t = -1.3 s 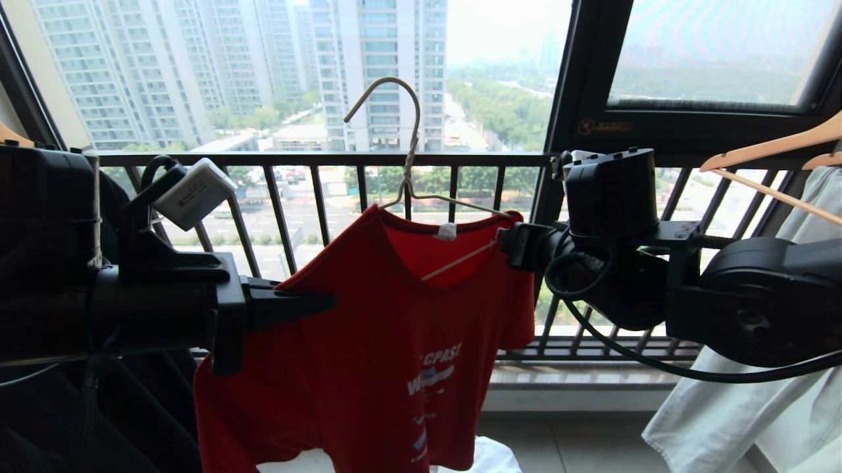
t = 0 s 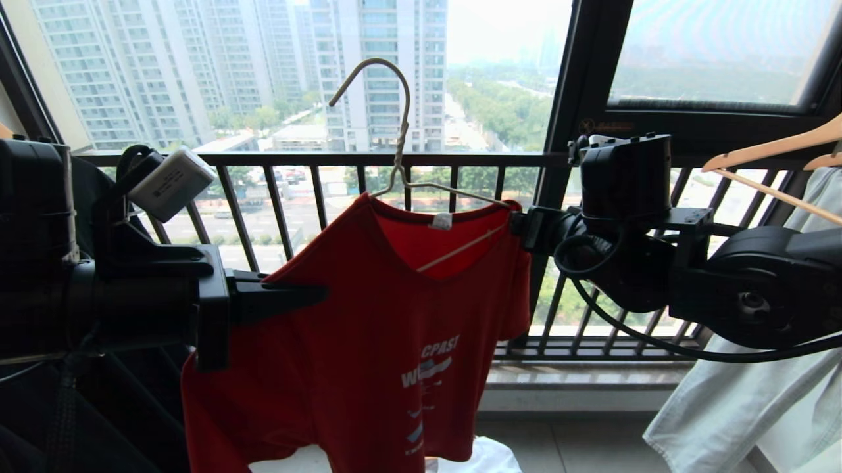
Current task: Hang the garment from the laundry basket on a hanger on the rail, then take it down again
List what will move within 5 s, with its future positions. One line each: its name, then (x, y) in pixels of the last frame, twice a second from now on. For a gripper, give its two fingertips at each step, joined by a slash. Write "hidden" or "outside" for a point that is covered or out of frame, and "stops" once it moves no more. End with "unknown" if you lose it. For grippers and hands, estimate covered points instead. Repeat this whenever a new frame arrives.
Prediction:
red T-shirt: (366, 344) (370, 348) (375, 351) (381, 355) (405, 357) (426, 355) (442, 351) (460, 350) (470, 352) (470, 353) (460, 359)
white wire hanger: (391, 197) (394, 202) (398, 207) (402, 212) (418, 225) (434, 234) (450, 240) (467, 247) (474, 245) (479, 243) (480, 248)
robot's left gripper: (319, 283)/(322, 287) (316, 283)/(319, 286) (318, 285)/(321, 289) (328, 294)/(331, 297) (352, 294)/(355, 298) (372, 313)/(375, 316) (391, 305)/(394, 308) (426, 319)/(429, 323) (438, 313)/(442, 316) (447, 312)/(451, 315) (447, 312)/(451, 315)
robot's right gripper: (512, 216)/(583, 228) (524, 215)/(557, 220) (532, 212)/(533, 212) (540, 201)/(541, 202) (537, 196)/(538, 196) (540, 184)/(542, 185) (534, 188)/(535, 188) (523, 185)/(524, 186) (517, 195)/(519, 195) (504, 202)/(519, 203) (482, 208)/(542, 211)

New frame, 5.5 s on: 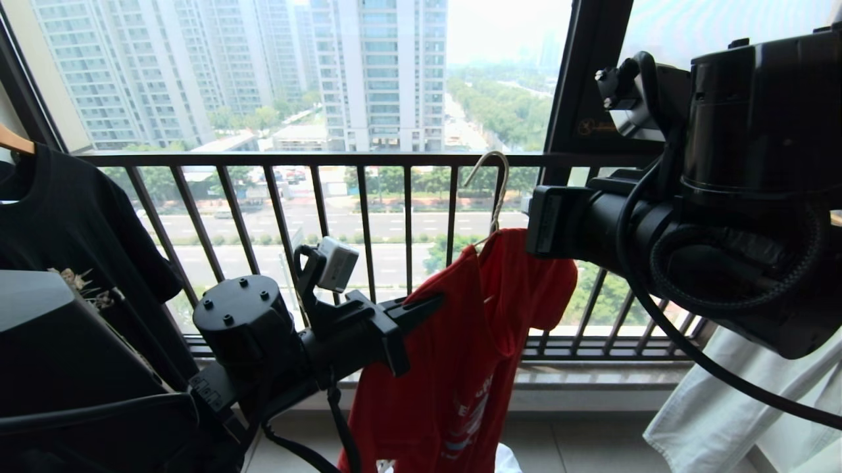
red T-shirt: (454, 356) (451, 346) (450, 336) (443, 341) (450, 342) (461, 344) (474, 351) (474, 347) (472, 351) (454, 368) (371, 389)
white wire hanger: (487, 246) (476, 230) (471, 214) (468, 217) (475, 215) (486, 216) (498, 223) (506, 207) (509, 212) (502, 255) (408, 375)
robot's left gripper: (438, 292)/(441, 295) (431, 279)/(434, 281) (422, 264)/(426, 266) (414, 273)/(417, 275) (421, 278)/(424, 280) (423, 286)/(426, 288) (430, 299)/(433, 302) (424, 293)/(427, 296) (422, 297)/(424, 301) (414, 287)/(416, 290) (405, 271)/(406, 274)
robot's right gripper: (528, 204)/(544, 204) (548, 213)/(550, 213) (596, 213)/(597, 212) (615, 204)/(615, 203) (623, 208)/(624, 207) (626, 215)/(627, 194) (608, 219)/(608, 173) (594, 231)/(587, 171) (570, 262)/(556, 190) (558, 308)/(535, 219) (542, 303)/(535, 271)

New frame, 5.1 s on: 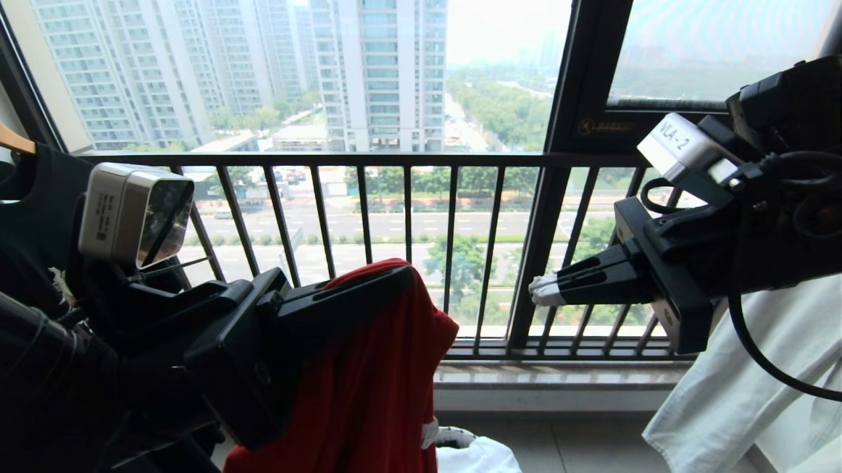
red T-shirt: (358, 392) (388, 381) (384, 373) (355, 377) (386, 369) (375, 367) (358, 367) (383, 377) (390, 388) (392, 384) (379, 373)
white wire hanger: (392, 394) (426, 385) (416, 365) (385, 372) (415, 364) (407, 365) (392, 368) (412, 368) (413, 374) (415, 369) (407, 357)
robot's left gripper: (404, 270)/(405, 273) (391, 252)/(393, 254) (382, 243)/(383, 244) (383, 248)/(385, 249) (377, 240)/(379, 241) (367, 230)/(369, 231) (368, 230)/(369, 231) (397, 249)/(399, 250) (406, 286)/(409, 287) (409, 285)/(411, 285) (382, 250)/(385, 250)
robot's right gripper: (539, 295)/(536, 283) (545, 280)/(545, 278) (605, 176)/(605, 175) outside outside outside outside stops

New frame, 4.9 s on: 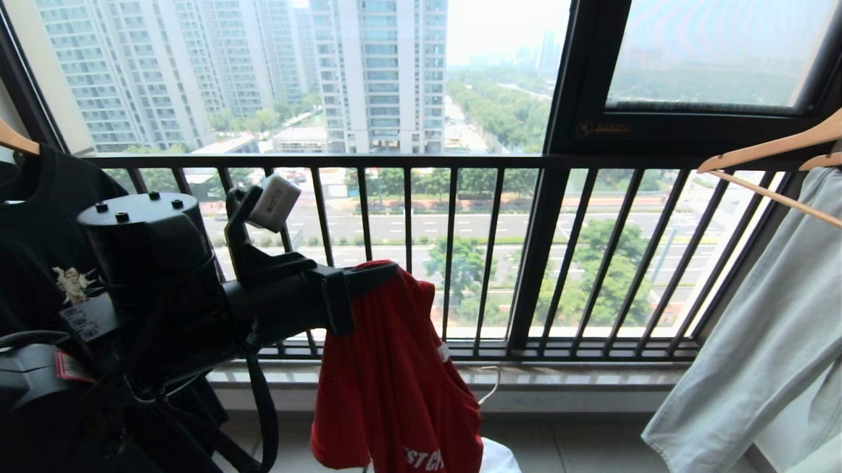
red T-shirt: (395, 380) (334, 355) (321, 344) (311, 333) (294, 323) (299, 323) (297, 326) (285, 327) (274, 328) (291, 353) (314, 347)
white wire hanger: (422, 367) (364, 331) (354, 319) (347, 308) (331, 294) (334, 294) (335, 295) (330, 293) (324, 291) (347, 321) (355, 301)
robot's left gripper: (391, 264)/(394, 264) (348, 212)/(350, 212) (320, 176)/(323, 176) (309, 163)/(311, 163) (294, 153)/(297, 153) (291, 149)/(293, 148) (281, 140)/(283, 139) (282, 141)/(284, 140) (286, 148)/(289, 147) (310, 220)/(313, 221) (289, 219)/(292, 220)
robot's right gripper: outside outside (682, 341)/(683, 341) (553, 327)/(555, 327) (491, 363)/(515, 343) (446, 360)/(483, 329) (425, 334)/(462, 314) (420, 318)/(422, 317) (425, 275)/(427, 274) (450, 231)/(452, 230) (467, 214)/(470, 213)

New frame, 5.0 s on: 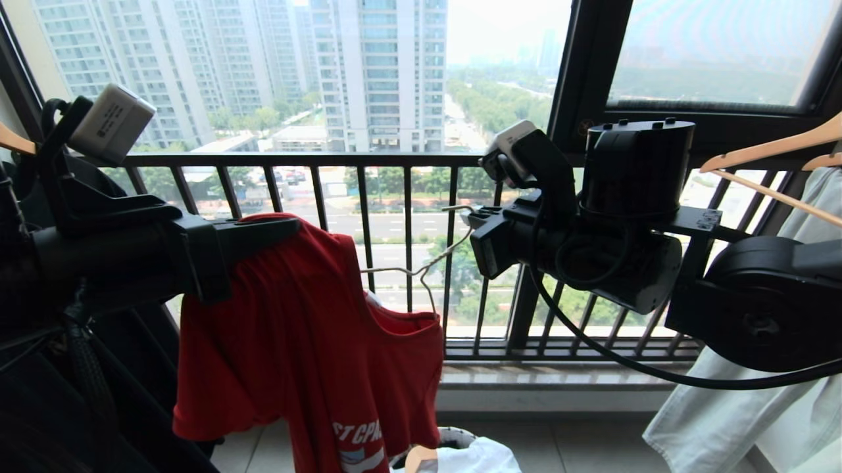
red T-shirt: (314, 347) (343, 380) (357, 381) (364, 381) (386, 376) (408, 371) (411, 374) (408, 370) (401, 364) stops
white wire hanger: (355, 301) (364, 300) (371, 297) (377, 298) (399, 288) (420, 279) (426, 280) (428, 268) (425, 253) (426, 251) (424, 241)
robot's left gripper: (289, 219)/(292, 220) (284, 224)/(302, 229) (264, 212)/(304, 225) (265, 215)/(279, 220) (261, 224)/(263, 224) (262, 240)/(264, 240) (276, 319)/(278, 321) (267, 283)/(284, 319) (313, 273)/(344, 338) (334, 266)/(375, 333) (347, 290)/(369, 329)
robot's right gripper: (467, 214)/(470, 213) (476, 201)/(478, 200) (478, 193)/(480, 192) (480, 196)/(483, 194) (497, 183)/(499, 182) (510, 176)/(512, 174) (512, 167)/(515, 164) (525, 143)/(528, 140) (532, 123)/(535, 120) (531, 120)/(534, 117) (533, 105)/(536, 103)

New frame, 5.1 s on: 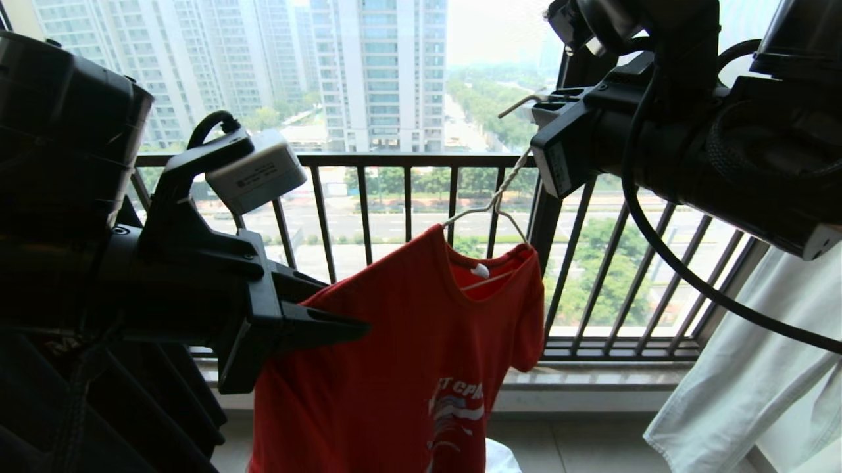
red T-shirt: (401, 357) (409, 355) (407, 358) (398, 349) (380, 340) (371, 344) (365, 342) (352, 333) (334, 320) (318, 309) (309, 302)
white wire hanger: (424, 238) (426, 237) (434, 250) (426, 237) (411, 227) (399, 235) (389, 233) (377, 215) (362, 196) (349, 181) (340, 171)
robot's left gripper: (350, 297)/(365, 323) (352, 304)/(356, 310) (350, 299)/(353, 306) (354, 265)/(358, 271) (341, 249)/(346, 254) (335, 245)/(339, 249) (326, 237)/(331, 241) (310, 219)/(315, 222) (286, 197)/(290, 201) (263, 170)/(267, 173) (251, 154)/(255, 157)
robot's right gripper: (533, 103)/(536, 101) (532, 99)/(535, 97) (507, 120)/(556, 84) (494, 149)/(567, 93) (512, 154)/(595, 95) (562, 163)/(610, 136) (598, 171)/(600, 170) (600, 180)/(602, 180) (607, 228)/(608, 227) (587, 253)/(598, 245) (551, 230)/(579, 209)

